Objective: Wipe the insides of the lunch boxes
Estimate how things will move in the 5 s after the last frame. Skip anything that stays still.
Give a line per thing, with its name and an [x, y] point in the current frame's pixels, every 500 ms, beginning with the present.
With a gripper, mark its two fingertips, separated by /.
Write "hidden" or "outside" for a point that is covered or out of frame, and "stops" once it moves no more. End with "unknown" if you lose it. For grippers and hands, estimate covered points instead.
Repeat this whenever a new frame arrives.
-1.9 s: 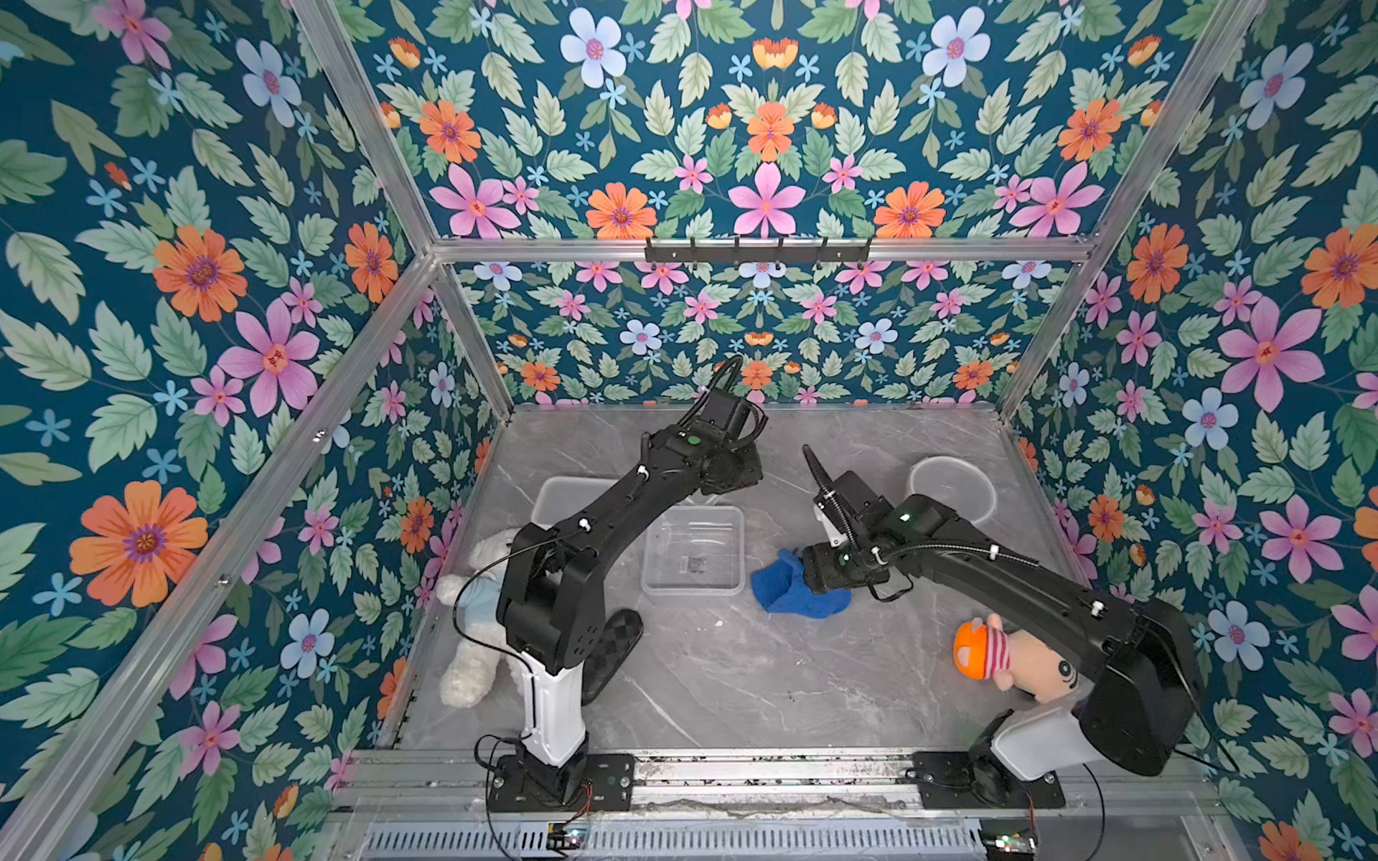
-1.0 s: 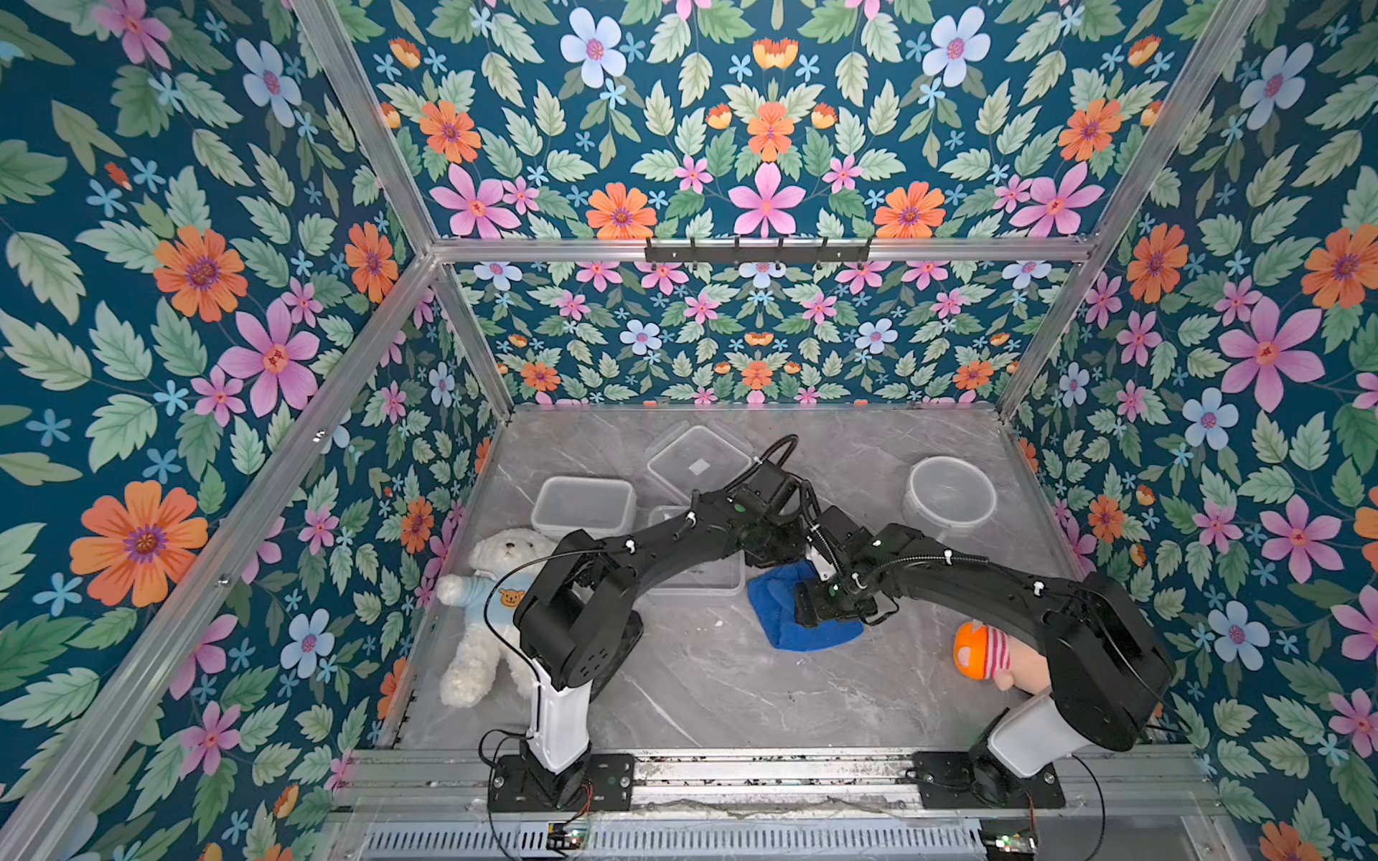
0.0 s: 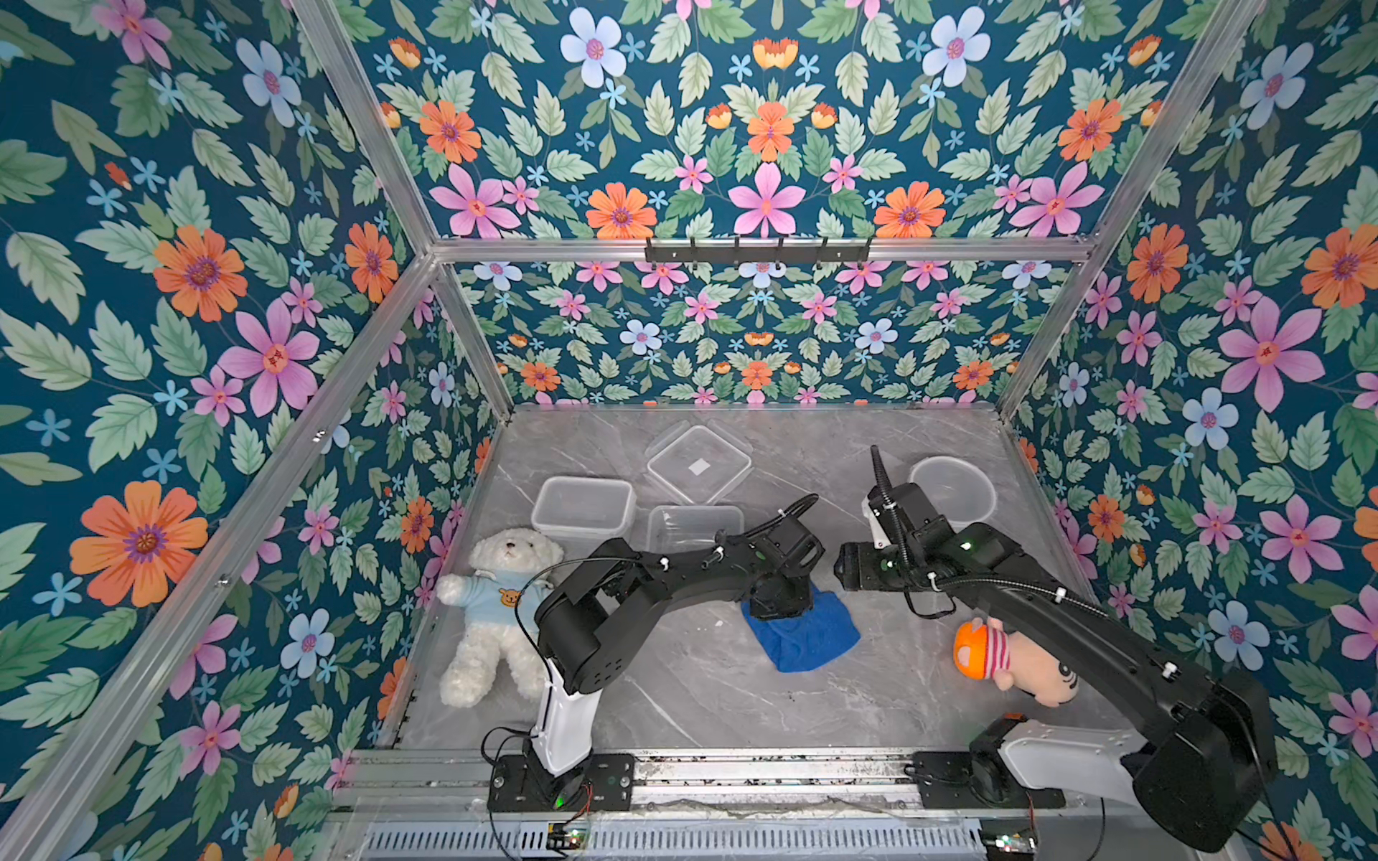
round clear lunch box: [950, 493] [950, 493] [950, 493] [911, 482] [843, 469] [826, 467] [825, 467] [825, 467] [811, 467] stops
robot's left gripper: [797, 611]/[799, 611] [835, 496]/[856, 494] [836, 481]/[860, 477] [819, 464]/[842, 458] [801, 455]/[822, 447] [806, 451]/[820, 445] [816, 459]/[826, 454] [820, 458]/[829, 454] [823, 459]/[833, 454] [819, 435]/[835, 428] [798, 452]/[810, 447]
robot's right gripper: [835, 571]/[877, 572] [948, 490]/[984, 514] [987, 479]/[1011, 508] [932, 474]/[949, 499] [862, 459]/[878, 479] [853, 466]/[869, 487] [862, 464]/[866, 480] [862, 462]/[862, 470] [866, 474]/[867, 475] [844, 481]/[847, 495] [837, 471]/[840, 485]

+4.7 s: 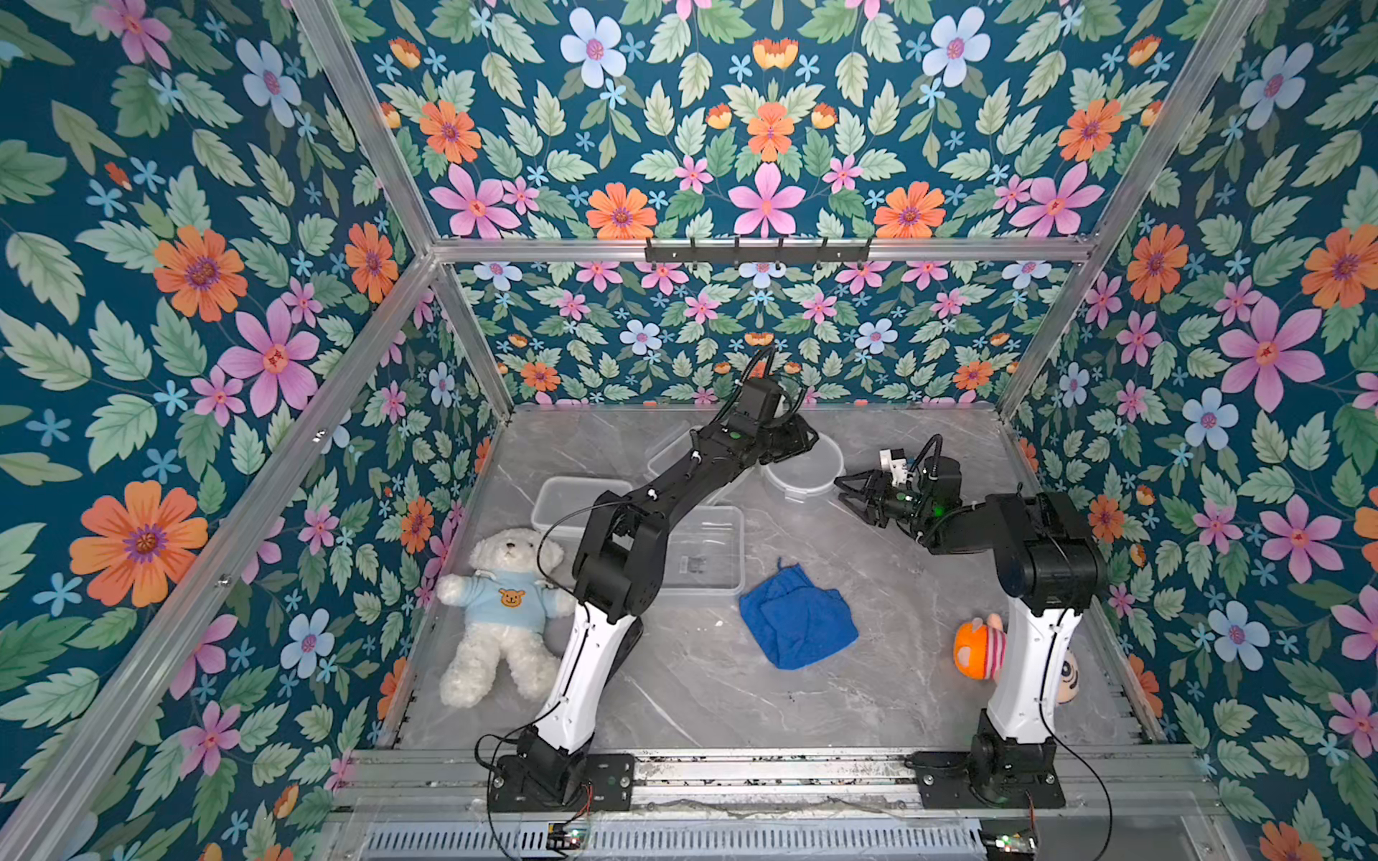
robot's right gripper: [837, 480]/[840, 495] [836, 469]/[838, 481] [837, 476]/[838, 483] [839, 486]/[841, 494] [855, 464]/[859, 478] [855, 485]/[862, 503] [844, 494]/[844, 494] [872, 467]/[873, 473] [855, 455]/[854, 468] stops

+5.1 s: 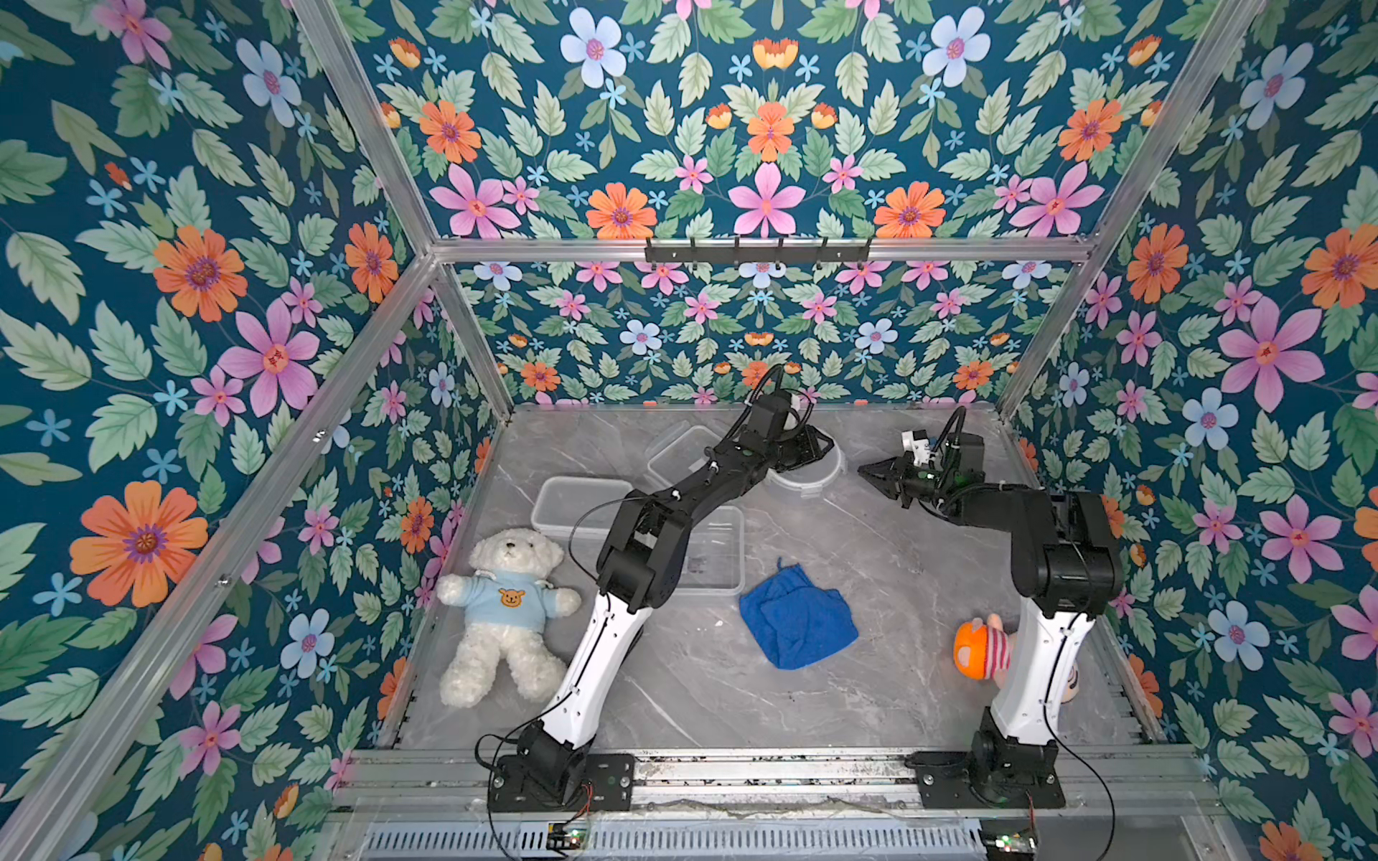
round clear lunch box: [803, 461] [810, 460] [816, 458] [838, 458] [838, 458] stops
robot's left gripper: [819, 452]/[831, 446] [749, 445]/[765, 437] [773, 452]/[788, 445] [795, 459]/[810, 449] [795, 493]/[811, 481] [807, 470]/[821, 458] [807, 460]/[819, 447] [809, 453]/[819, 440] [810, 456]/[816, 446] [807, 459]/[813, 451] [801, 466]/[812, 458]
robot's right gripper: [860, 468]/[861, 470] [835, 459]/[836, 460] [826, 470]/[827, 470] [844, 462]/[845, 462] stops

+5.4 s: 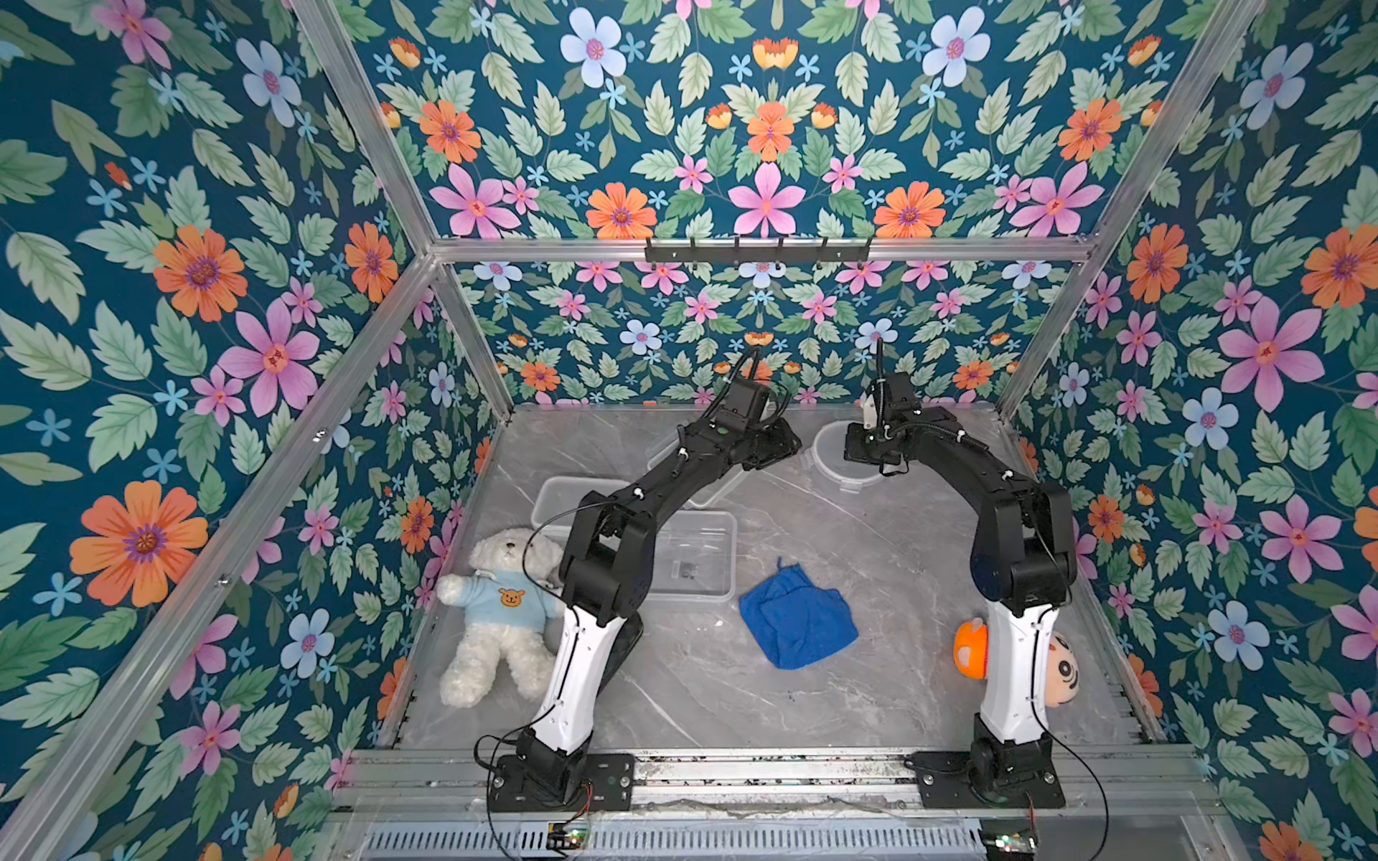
round clear lunch box: [848, 454] [850, 454] [848, 453] [833, 450] [812, 452] [812, 452] [825, 456] [835, 462] [835, 460] [831, 457] [821, 455]
robot's left gripper: [784, 451]/[801, 444] [794, 432]/[812, 423] [811, 442]/[828, 434] [834, 474]/[852, 467] [785, 395]/[802, 387] [769, 429]/[786, 420] [793, 473]/[812, 467] [807, 462]/[827, 454] [822, 447]/[840, 439] [830, 456]/[846, 448] [833, 455]/[848, 448]
robot's right gripper: [853, 454]/[854, 455] [894, 497]/[895, 497] [899, 469]/[900, 469] [869, 438]/[869, 438] [883, 452]/[884, 452] [861, 469]/[862, 469] [858, 436]/[858, 436] [875, 433]/[876, 433] [872, 481]/[880, 495] [868, 469]/[871, 484] [862, 463]/[862, 476]

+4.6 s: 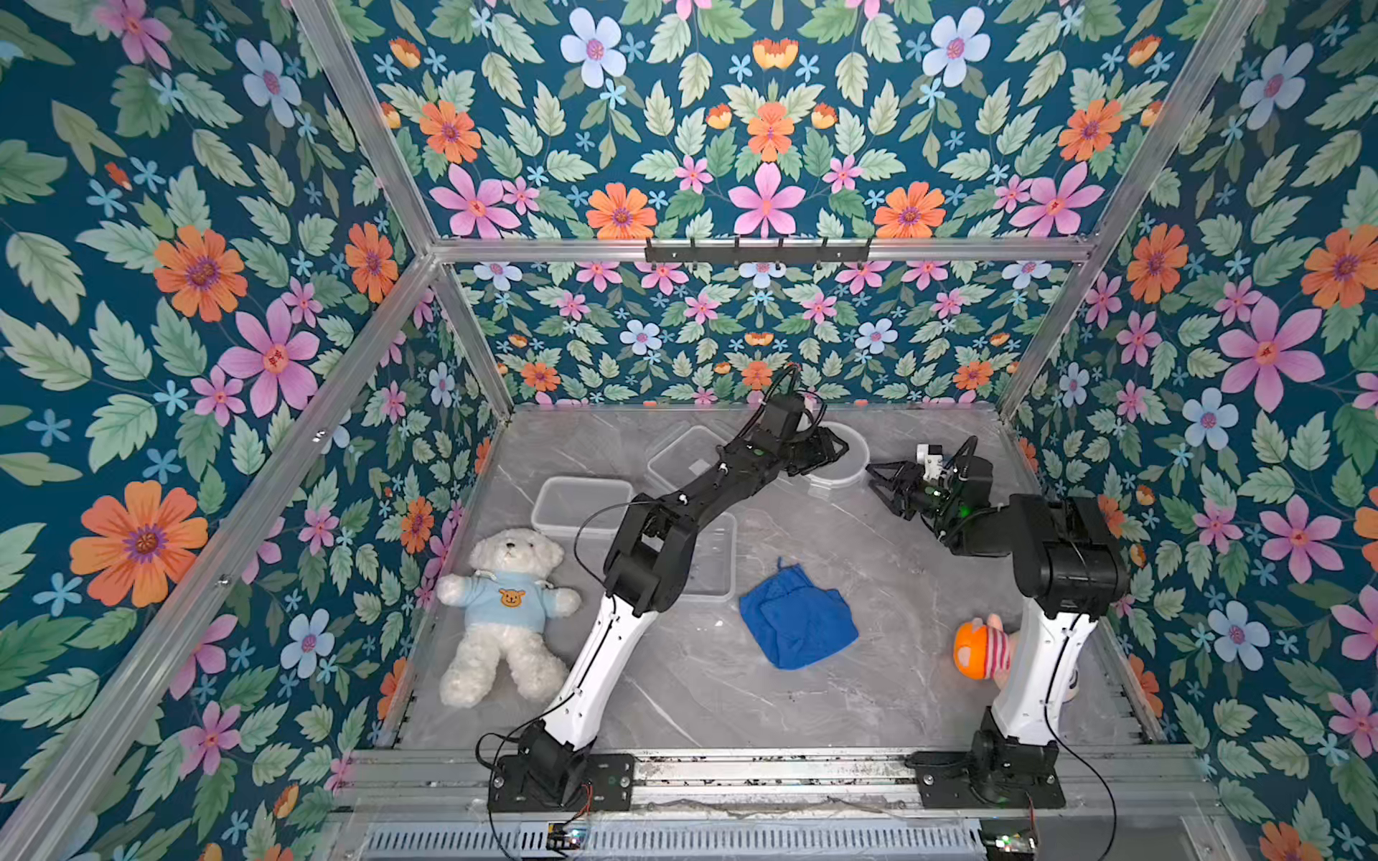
robot's left gripper: [830, 456]/[846, 448] [833, 455]/[848, 447] [834, 455]/[849, 449] [787, 409]/[806, 400] [768, 431]/[785, 421] [795, 445]/[811, 435] [788, 466]/[804, 454] [796, 462]/[805, 452] [793, 463]/[800, 454] [783, 460]/[796, 453] [771, 430]/[789, 423]
robot's right gripper: [868, 467]/[870, 482] [862, 462]/[862, 474] [863, 466]/[863, 472] [848, 441]/[849, 441] [828, 441]/[828, 442] [838, 452]/[839, 452] [838, 454]/[839, 454] [836, 453]/[837, 453] [834, 456]/[835, 456] [833, 454]/[834, 454] [847, 468]/[848, 468]

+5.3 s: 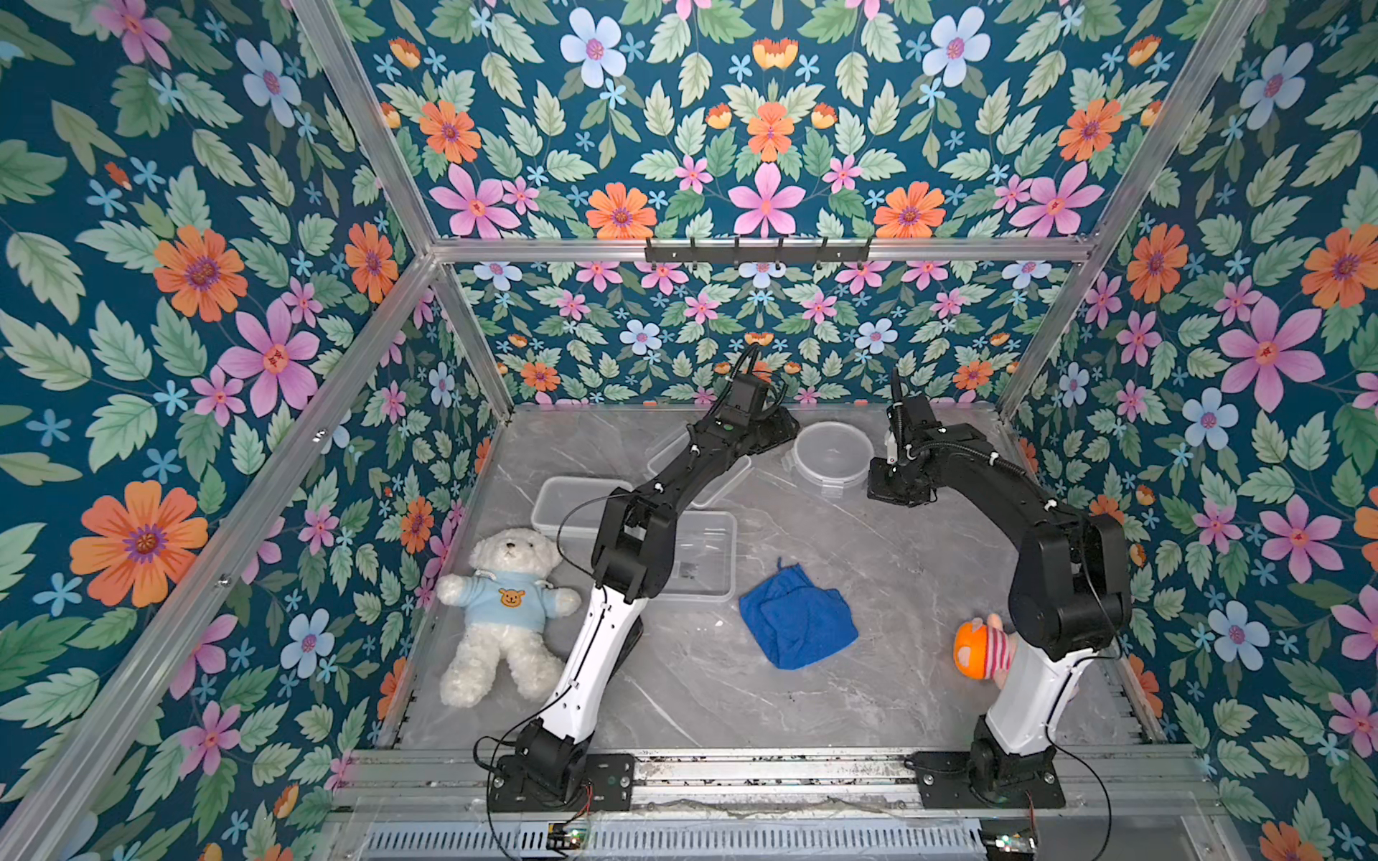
robot's left gripper: [779, 432]/[797, 424] [794, 470]/[811, 463] [825, 491]/[843, 484] [767, 440]/[785, 428] [777, 435]/[789, 422] [777, 453]/[789, 438] [788, 449]/[793, 439] [786, 452]/[792, 444] [768, 451]/[779, 445] [776, 459]/[780, 457] [751, 467]/[768, 457]
robot's right gripper: [878, 497]/[879, 497] [876, 477]/[877, 478] [884, 461]/[885, 461] [868, 434]/[870, 435] [840, 447]/[841, 448] [839, 446]/[841, 447] [839, 446]/[840, 447] [838, 448]/[839, 448] [841, 445]/[841, 445] [841, 462]/[841, 462] [827, 470]/[828, 471]

